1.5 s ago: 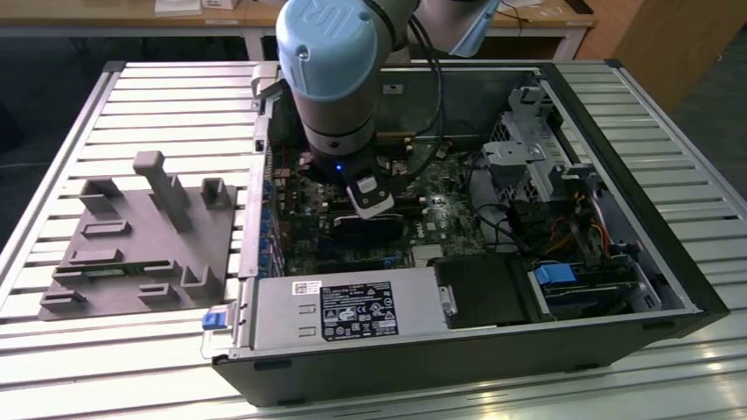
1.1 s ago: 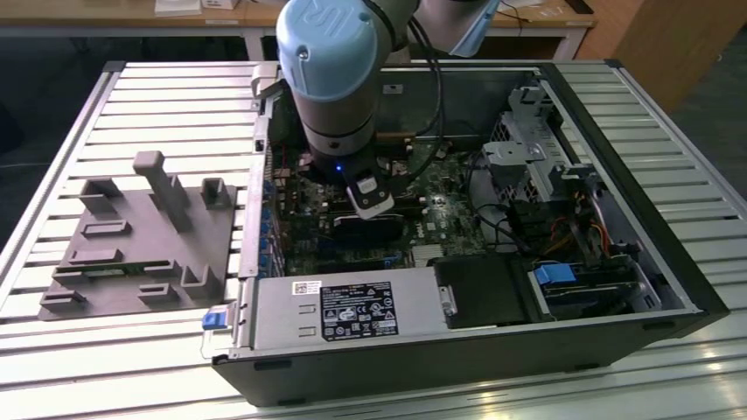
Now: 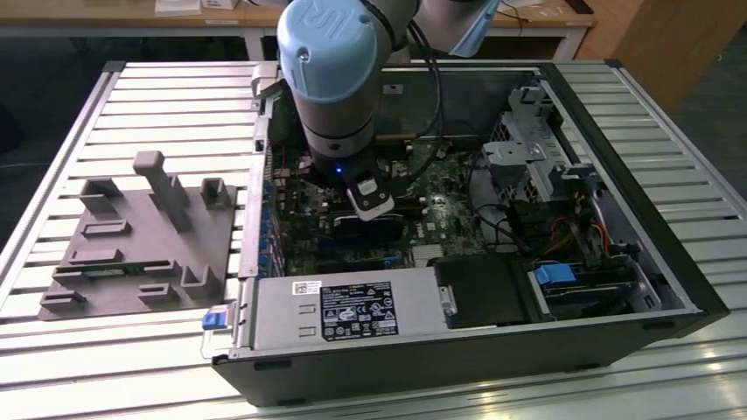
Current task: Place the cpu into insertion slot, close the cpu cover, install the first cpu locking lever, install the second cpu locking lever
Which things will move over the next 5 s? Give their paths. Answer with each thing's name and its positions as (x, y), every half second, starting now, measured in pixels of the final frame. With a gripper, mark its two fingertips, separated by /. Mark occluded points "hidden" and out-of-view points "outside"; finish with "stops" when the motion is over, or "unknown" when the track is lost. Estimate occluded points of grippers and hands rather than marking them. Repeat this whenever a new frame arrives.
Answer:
gripper: (350, 198)/(350, 198) (350, 198)/(350, 198) (350, 199)/(350, 199) (350, 197)/(350, 197) (351, 195)/(350, 195) (357, 194)/(356, 194) (365, 194)/(365, 194) (371, 194)/(371, 194) stops

